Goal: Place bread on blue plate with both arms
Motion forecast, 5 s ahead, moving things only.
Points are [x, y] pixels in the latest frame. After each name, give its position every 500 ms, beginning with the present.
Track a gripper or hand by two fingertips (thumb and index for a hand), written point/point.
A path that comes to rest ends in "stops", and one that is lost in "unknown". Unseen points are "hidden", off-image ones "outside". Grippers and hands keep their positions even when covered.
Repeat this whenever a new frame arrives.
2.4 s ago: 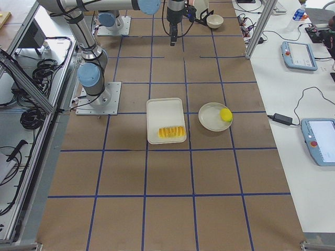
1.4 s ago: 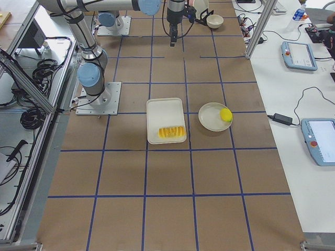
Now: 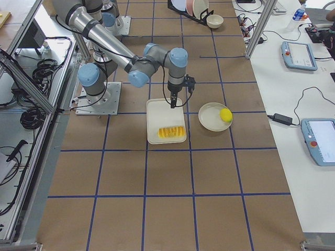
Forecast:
yellow ridged bread: [172, 132] [172, 132] [172, 132] [172, 132] [172, 132] [172, 129] [172, 123] [173, 117] [174, 96] [177, 62] [175, 50]
robot's right gripper: [174, 95]/[173, 107] [173, 111]/[175, 122] [171, 117]/[174, 129] [168, 123]/[170, 136] [165, 126]/[166, 138] [164, 130]/[165, 136] [165, 132]/[165, 134] [167, 123]/[167, 125] [169, 92]/[170, 94] [172, 61]/[172, 63] [167, 43]/[167, 44]

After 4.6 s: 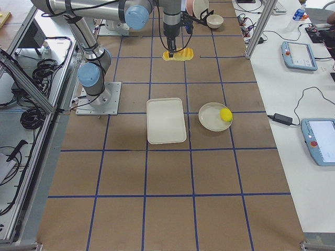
yellow ridged bread: [178, 54] [175, 49] [172, 43] [169, 38] stops
blue plate: [180, 3] [180, 3] [180, 3] [180, 3] [180, 3] [180, 3] [178, 9] [174, 20] [172, 30] [175, 40] [178, 49]
robot's left gripper: outside outside outside outside outside outside [171, 7]/[171, 7] [175, 20]/[175, 19] [178, 28]/[177, 28] [180, 36]/[180, 36] [184, 44]/[184, 44]
robot's right gripper: [171, 56]/[171, 58] [166, 41]/[166, 42] [163, 39]/[163, 40] stops

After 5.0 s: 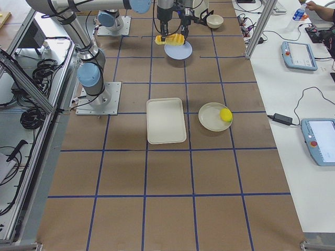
yellow ridged bread: [170, 40] [172, 40] [174, 41] [181, 41] [180, 43] [179, 47] [177, 52] [177, 54] stops
hand on the right: [307, 8]/[305, 5] [302, 7]/[300, 7] [298, 7]/[294, 8] [297, 7]/[294, 9] [298, 7]/[294, 9] [298, 7]/[295, 9] [299, 7]/[296, 9] [302, 9]/[300, 10] [306, 10]/[303, 11] stops
robot's left gripper: [184, 44]/[184, 44] [184, 46]/[184, 47] [186, 44]/[183, 45] [186, 39]/[184, 40] stops
robot's right gripper: [163, 40]/[163, 41] [163, 40]/[163, 41] [166, 41]/[167, 42] [175, 41]/[175, 42] [173, 42]/[173, 43] [172, 49]/[172, 50] [172, 53]/[172, 54] [172, 53]/[172, 55] [172, 47]/[175, 55] [178, 39]/[181, 48] [190, 31]/[191, 41]

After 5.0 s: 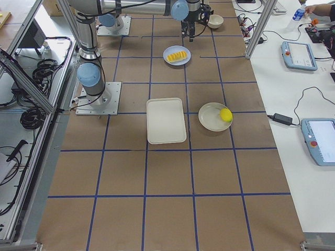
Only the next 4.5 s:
hand on the right: [307, 11]/[305, 11] [316, 11]/[312, 9] [321, 26]/[317, 26] [320, 24]/[317, 24] [320, 21]/[317, 21] [319, 19]/[317, 18] outside outside outside outside
robot's left gripper: [185, 37]/[184, 38] [185, 37]/[184, 38] [186, 37]/[184, 38] [186, 37]/[184, 38] [186, 37]/[184, 38] [186, 37]/[184, 38] [186, 32]/[185, 35] [187, 16]/[185, 21] [185, 1]/[184, 7] outside
robot's right gripper: [190, 32]/[191, 41] [196, 34]/[195, 45] [190, 31]/[189, 41] [177, 25]/[176, 36] [174, 25]/[173, 36] stops

